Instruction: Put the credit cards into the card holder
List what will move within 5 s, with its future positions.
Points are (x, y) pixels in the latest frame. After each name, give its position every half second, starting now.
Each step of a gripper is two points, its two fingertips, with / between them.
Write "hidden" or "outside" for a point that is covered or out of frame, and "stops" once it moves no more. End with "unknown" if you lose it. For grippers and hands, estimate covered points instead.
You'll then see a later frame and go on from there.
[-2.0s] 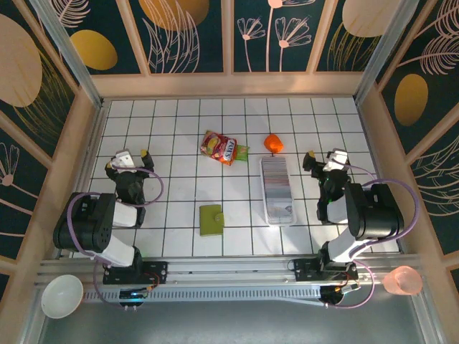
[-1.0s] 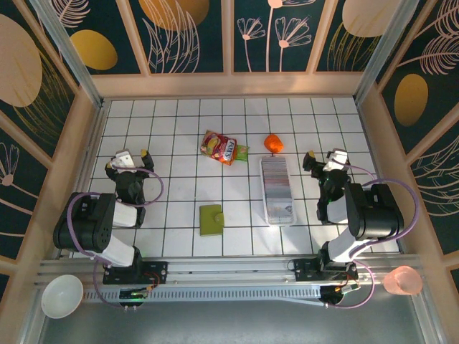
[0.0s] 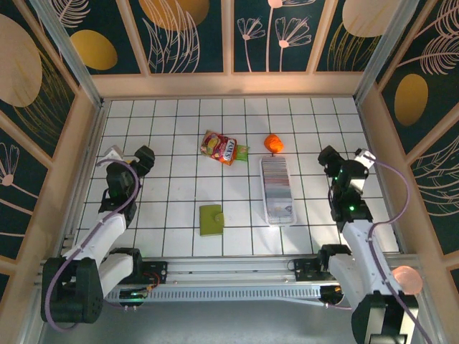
robot's left gripper: (131, 161)/(145, 148) (163, 174)/(178, 167) (182, 199)/(195, 195) (190, 212)/(200, 210) (193, 218)/(202, 217) (200, 223)/(207, 222) (197, 225)/(204, 224) (200, 225)/(207, 224) (203, 222)/(207, 221) (208, 217)/(208, 217) (207, 213)/(207, 213)
robot's right gripper: (330, 149)/(348, 164) (261, 167)/(278, 170) (226, 205)/(229, 204) (219, 207)/(219, 207) (221, 209)/(221, 209) (221, 209)/(221, 209) (221, 209)/(221, 209) (222, 210)/(222, 210) (223, 210)/(223, 210) (224, 210)/(224, 210) (227, 205)/(230, 205)

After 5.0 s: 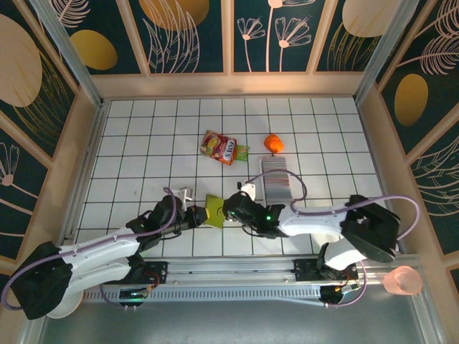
green card holder: (214, 211) (213, 191) (217, 173) (225, 176) (222, 176) (221, 173) (220, 174) (220, 176) (217, 177) (214, 178) (213, 179)
robot's left gripper: (207, 213)/(207, 213) (205, 194)/(205, 194) (208, 178)/(208, 178) (216, 179)/(216, 179) (214, 179)/(215, 179) (212, 178)/(213, 178) (212, 178)/(212, 178) (212, 179)/(213, 179) (211, 181)/(211, 181) stops
robot's right gripper: (227, 204)/(231, 205) (235, 182)/(251, 180) (225, 181)/(239, 178) (227, 178)/(244, 176) (229, 178)/(244, 177) (253, 175)/(262, 176) (232, 174)/(240, 174) (224, 176)/(233, 176) (222, 178)/(230, 178) (223, 178)/(225, 178) (220, 178)/(223, 178)

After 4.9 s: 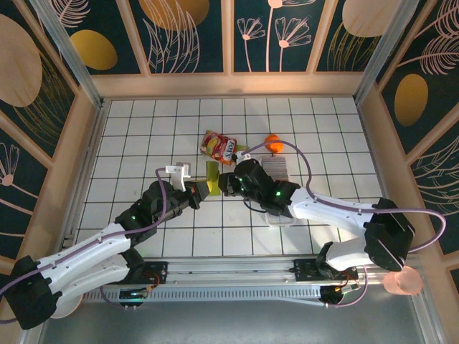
green card holder: (213, 178) (212, 179) (212, 179) (213, 180) (214, 183) (214, 201) (215, 204) (212, 204) stops
robot's left gripper: (209, 182)/(210, 182) (209, 183)/(209, 183) (207, 183)/(207, 183) (206, 184)/(206, 184) (203, 186)/(203, 186) (203, 203)/(208, 202) (190, 204)/(207, 201) (194, 192)/(203, 191) (208, 195)/(211, 195) (216, 197)/(217, 197) (206, 200)/(206, 200)
robot's right gripper: (221, 178)/(224, 178) (217, 180)/(220, 180) (221, 179)/(221, 179) (225, 180)/(225, 180) (232, 181)/(232, 181) (230, 199)/(230, 199) (227, 200)/(227, 200) stops

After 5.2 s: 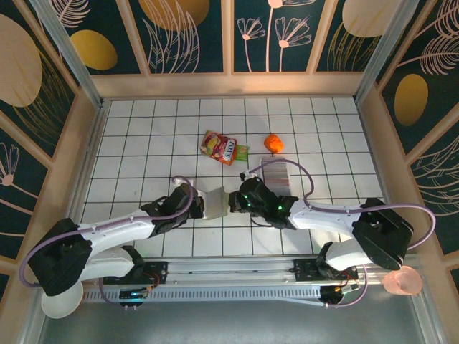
robot's left gripper: (201, 203)/(201, 203) (193, 209)/(193, 209) (196, 214)/(196, 214) (197, 213)/(197, 213) (195, 214)/(195, 214) (195, 215)/(195, 215) (195, 215)/(195, 215) (195, 214)/(195, 214) (192, 210)/(192, 210) (183, 205)/(183, 205) (178, 203)/(178, 203)
robot's right gripper: (231, 197)/(231, 197) (239, 201)/(239, 201) (237, 196)/(245, 196) (216, 189)/(224, 189) (218, 200)/(227, 199) (217, 203)/(227, 202) (211, 204)/(221, 203) (201, 203)/(212, 203) (196, 203)/(206, 203) (193, 202)/(203, 202) (189, 202)/(199, 203)

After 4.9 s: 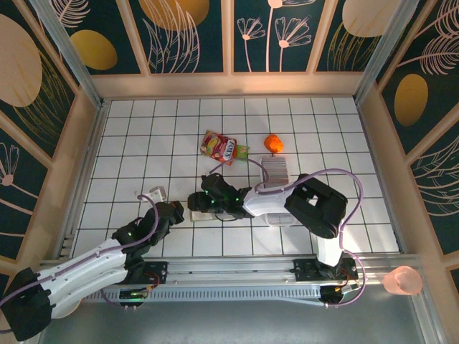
robot's left gripper: (179, 203)/(179, 203) (175, 202)/(175, 202) (173, 204)/(174, 203) (170, 207)/(179, 202) (177, 200)/(185, 197) (187, 188)/(187, 188) (190, 191)/(190, 191) (192, 197)/(192, 197) (190, 203)/(190, 203) stops
robot's right gripper: (190, 203)/(200, 204) (185, 200)/(194, 201) (171, 190)/(180, 190) (196, 170)/(207, 170) (219, 197)/(219, 197) (207, 206)/(207, 206) (200, 206)/(200, 206) (199, 208)/(199, 208) (197, 208)/(197, 208) (197, 205)/(197, 205) (215, 172)/(222, 168)

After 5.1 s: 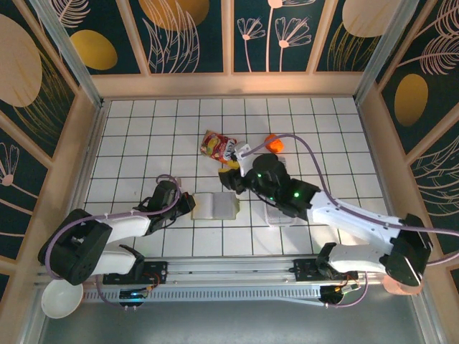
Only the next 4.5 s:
robot's right gripper: (220, 171)/(228, 165) (252, 195)/(255, 173) (279, 208)/(275, 182) (278, 211)/(271, 186) (278, 213)/(269, 189) (277, 207)/(268, 184) (277, 205)/(269, 183) (277, 203)/(271, 188) (277, 202)/(273, 193) (277, 202)/(274, 194)

